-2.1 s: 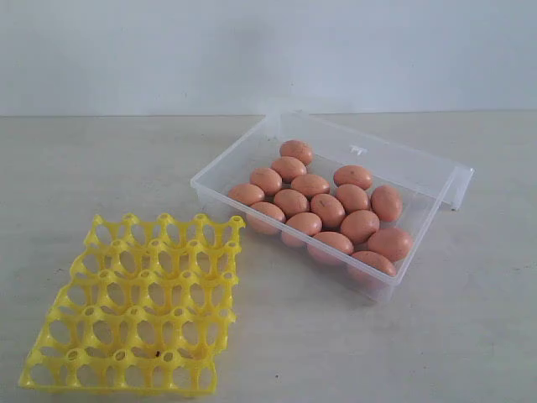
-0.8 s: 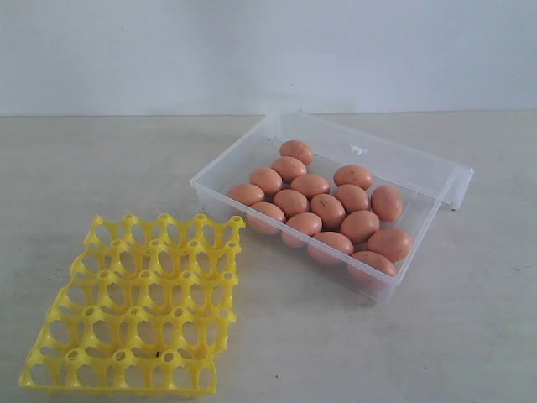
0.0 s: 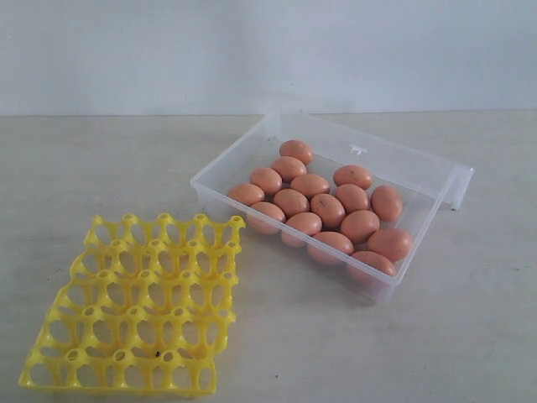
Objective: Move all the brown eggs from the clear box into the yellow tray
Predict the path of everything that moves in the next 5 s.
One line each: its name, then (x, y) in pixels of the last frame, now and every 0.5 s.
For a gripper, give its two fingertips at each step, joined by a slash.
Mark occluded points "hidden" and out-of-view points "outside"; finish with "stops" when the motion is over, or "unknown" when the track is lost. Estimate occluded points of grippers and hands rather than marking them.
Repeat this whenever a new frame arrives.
brown egg: (386, 203) (386, 203) (386, 203) (386, 203) (386, 203) (388, 203) (389, 202) (384, 195) (333, 158) (180, 137) (90, 191)
robot's right gripper: outside outside outside (421, 122)/(424, 122) (356, 163)/(405, 161) (371, 179)/(420, 178) (370, 203)/(412, 204) (372, 202)/(406, 201) (332, 161)/(367, 155) (140, 125)/(180, 112) (70, 201)/(103, 184)

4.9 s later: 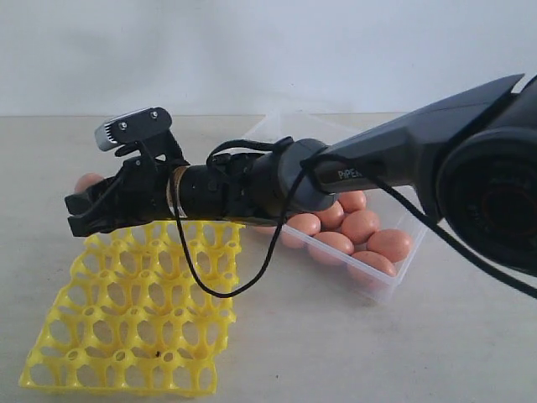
brown egg: (90, 189) (93, 201) (97, 213) (97, 226) (109, 231) stops
brown egg: (389, 244) (389, 244) (389, 244) (389, 244) (389, 244) (389, 244) (389, 244) (389, 244) (386, 235) (376, 212) (367, 189)
robot's right gripper: (74, 201)/(108, 185) (78, 216)/(110, 199) (89, 228)/(117, 205) (76, 244)/(101, 215) (88, 245)/(121, 209) (105, 145)/(136, 121) (340, 146)/(340, 146) (362, 200)/(386, 177) (376, 243)/(384, 212) (383, 260)/(390, 235) (373, 239)/(390, 217)

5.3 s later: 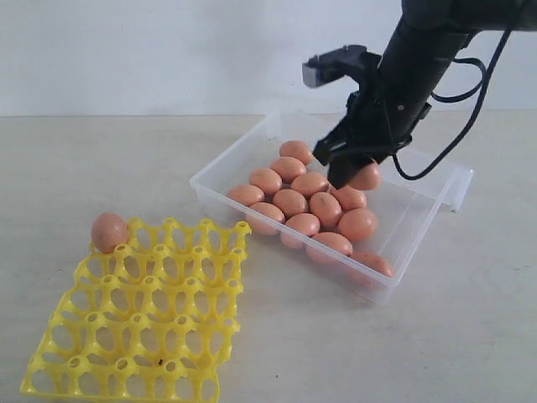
brown egg: (362, 175) (278, 180) (195, 185) (128, 190) hidden hidden hidden hidden hidden (143, 234) (143, 234)
robot's right gripper: (335, 182)/(362, 168) (189, 138)/(231, 118) (99, 131)/(145, 131) (99, 178)/(135, 180) (119, 211)/(154, 204) (112, 195)/(146, 189) (117, 221)/(151, 211) (116, 224)/(155, 213) (102, 190)/(142, 179) (204, 87)/(205, 87) (443, 202)/(443, 202)

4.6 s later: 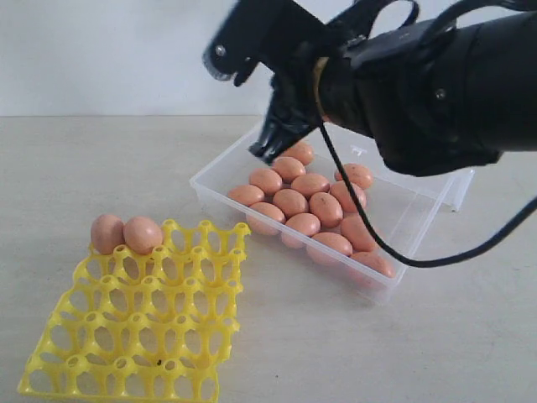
brown egg: (359, 233) (359, 233) (359, 233) (360, 233) (364, 225) (336, 196) (218, 192) (147, 190) hidden (178, 228) (178, 228)
robot's right gripper: (283, 73)/(283, 73) (407, 181)/(407, 181) (353, 207)/(386, 194) (349, 230)/(379, 215) (346, 243)/(374, 232) (335, 180)/(367, 174) (191, 93)/(232, 95) (142, 214)/(179, 204) (144, 212)/(180, 203) (157, 231)/(189, 215) (157, 236)/(189, 220)

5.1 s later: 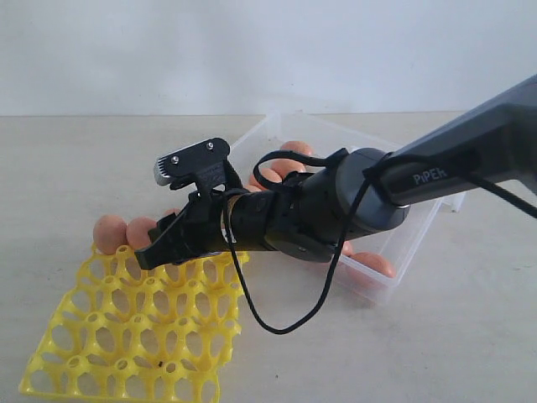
brown egg: hidden hidden hidden hidden (347, 197) (348, 197) (348, 198) (351, 196) (350, 189) (330, 165) (217, 163)
brown egg: hidden hidden hidden hidden (352, 177) (352, 177) (352, 177) hidden hidden (361, 201) (357, 223)
robot's right gripper: (157, 236)/(189, 220) (155, 239)/(192, 219) (148, 219)/(189, 198) (179, 167)/(185, 164) (351, 157)/(352, 156) (348, 184)/(366, 171) (342, 189)/(367, 168) (340, 206)/(364, 186) (332, 202)/(356, 186) (312, 128)/(352, 123) (202, 103)/(240, 115)

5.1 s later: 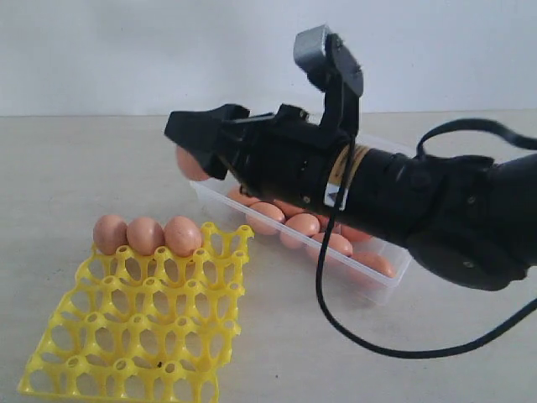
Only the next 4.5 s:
brown egg: (194, 162) hidden hidden hidden hidden hidden hidden (223, 239) stops
brown egg: (356, 228) (365, 235) (373, 243) (378, 246) (379, 247) (379, 246) (378, 246) stops
robot's right gripper: (175, 122)/(211, 135) (121, 86)/(163, 83) (181, 191)/(215, 176) (188, 216)/(220, 199) (198, 225)/(228, 207) (195, 222)/(226, 208) (192, 222)/(226, 206) (190, 221)/(226, 204) (384, 182)/(384, 182) (339, 184)/(366, 174)

